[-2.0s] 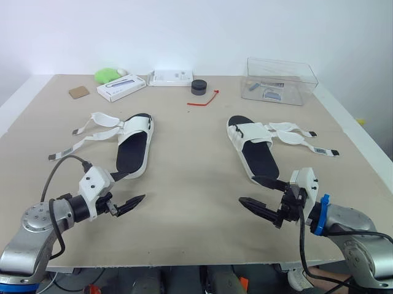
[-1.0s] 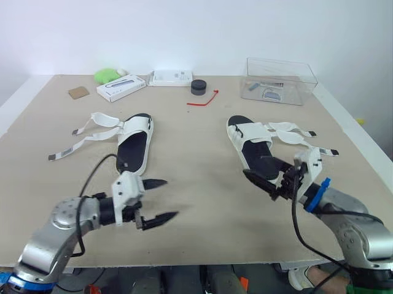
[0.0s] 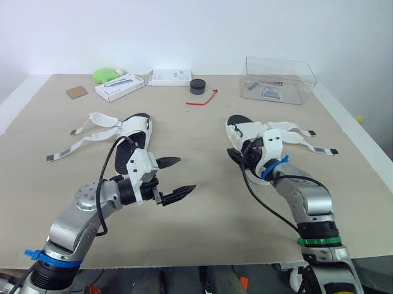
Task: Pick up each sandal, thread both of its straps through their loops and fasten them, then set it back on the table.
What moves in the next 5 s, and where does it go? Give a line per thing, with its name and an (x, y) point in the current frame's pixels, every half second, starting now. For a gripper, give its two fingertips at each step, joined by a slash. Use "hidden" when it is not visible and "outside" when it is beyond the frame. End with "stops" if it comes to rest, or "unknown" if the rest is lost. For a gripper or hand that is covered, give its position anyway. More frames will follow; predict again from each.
white and black strapped sandal: (254, 148) (254, 148) (239, 169) (224, 190) (217, 197) stops
left gripper: (181, 159)/(196, 186) (180, 160)/(196, 186) (178, 165)/(192, 193) (176, 171)/(187, 200) (174, 175)/(184, 206) (177, 177)/(186, 210) (181, 182)/(186, 218) (173, 184)/(181, 212) (171, 201)/(172, 204) (177, 201)/(179, 204) (176, 200)/(178, 203)
right gripper: (249, 143)/(227, 149) (246, 140)/(231, 143) (238, 169)/(227, 175) (231, 197)/(224, 207) (227, 206)/(221, 216) (226, 204)/(220, 214) (227, 201)/(223, 220) (237, 185)/(230, 220) (221, 159)/(217, 169) (213, 156)/(211, 154) (200, 141)/(197, 138)

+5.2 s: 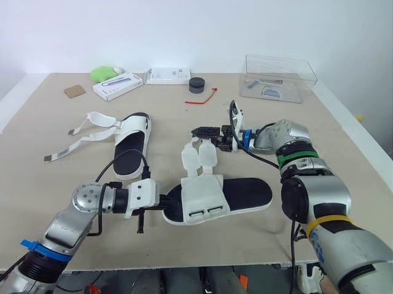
white and black strapped sandal: (216, 197) (214, 196) (212, 196) (211, 196) (211, 196) (213, 196) (214, 197) (214, 197) (214, 193) (215, 188) (216, 186)
left gripper: (176, 200)/(177, 202) (174, 205)/(176, 207) (176, 198)/(178, 200) (178, 193)/(180, 194) (181, 191)/(183, 193) (181, 195)/(183, 197) (176, 200)/(177, 202) (178, 197)/(180, 199) (180, 189)/(182, 189) (182, 182)/(183, 180) (182, 180)/(183, 179)
right gripper: (195, 135)/(192, 132) (198, 131)/(196, 129) (195, 146)/(194, 148) (197, 168)/(197, 171) (207, 189)/(209, 194) (222, 173)/(220, 191) (225, 214)/(223, 229) (216, 224)/(212, 233) (207, 217)/(204, 220) (207, 206)/(205, 206) (208, 195)/(206, 195)

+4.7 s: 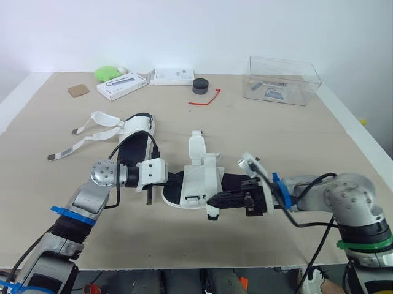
right gripper: (208, 202)/(206, 202) (208, 191)/(206, 191) (207, 179)/(205, 179) (207, 171)/(205, 171) (207, 176)/(205, 176) (207, 186)/(205, 186) (204, 192)/(203, 192) (203, 173)/(202, 172) (205, 185)/(203, 185) (218, 196)/(215, 205) (225, 206)/(223, 219)

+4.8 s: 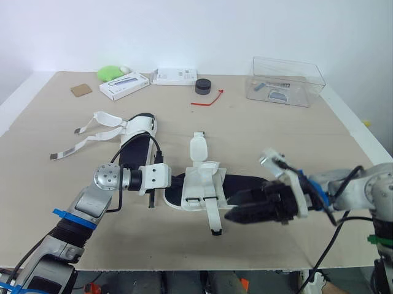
right gripper: (227, 201)/(224, 216) (224, 214)/(222, 224) (221, 227)/(219, 231) (221, 233)/(219, 241) (227, 230)/(225, 254) (217, 221)/(220, 246) (208, 213)/(216, 238) (198, 205)/(211, 231) (205, 224)/(213, 235) (201, 209)/(205, 216) (197, 187)/(197, 190)

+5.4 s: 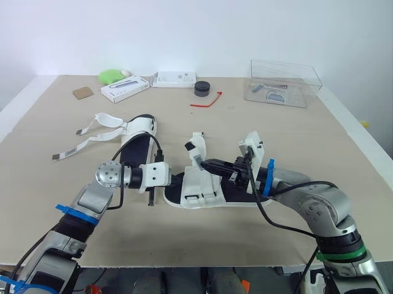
right gripper: (202, 162)/(200, 164) (208, 164)/(206, 165) (217, 148)/(205, 156) (220, 136)/(201, 150) (202, 144)/(189, 154) (203, 150)/(200, 152) (213, 154)/(211, 155) (209, 150)/(206, 152) (195, 146)/(190, 143) (185, 132)/(173, 124) (184, 124)/(175, 117)

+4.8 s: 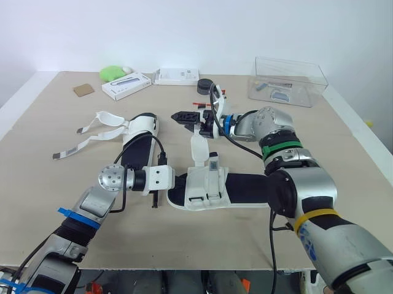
right gripper: (184, 126)/(171, 116) (184, 120)/(181, 119) (185, 147)/(184, 148) (186, 174)/(187, 176) (196, 188)/(197, 197) (208, 199)/(208, 216) (216, 210)/(213, 232) (205, 218)/(196, 236) (200, 224)/(196, 231) (200, 229)/(198, 230) (195, 179)/(193, 178)

